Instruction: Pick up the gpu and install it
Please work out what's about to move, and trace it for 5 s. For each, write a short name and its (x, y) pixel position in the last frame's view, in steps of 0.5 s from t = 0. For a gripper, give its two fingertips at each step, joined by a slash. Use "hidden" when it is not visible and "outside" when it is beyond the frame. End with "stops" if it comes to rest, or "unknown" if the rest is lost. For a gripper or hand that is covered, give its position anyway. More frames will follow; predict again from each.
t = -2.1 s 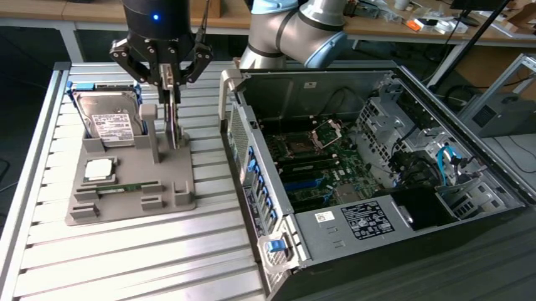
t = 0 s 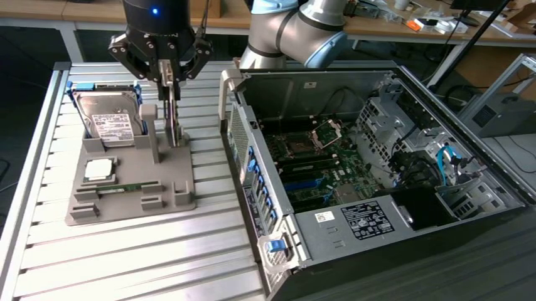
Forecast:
graphics card: (170, 106) (170, 104) (169, 103) (169, 101) (169, 100) (169, 98) stops
gripper: (175, 95)/(164, 95) (175, 93)/(164, 94) (175, 91)/(163, 91) (175, 89)/(163, 90) (175, 89)/(163, 89) (175, 88)/(163, 89) stops

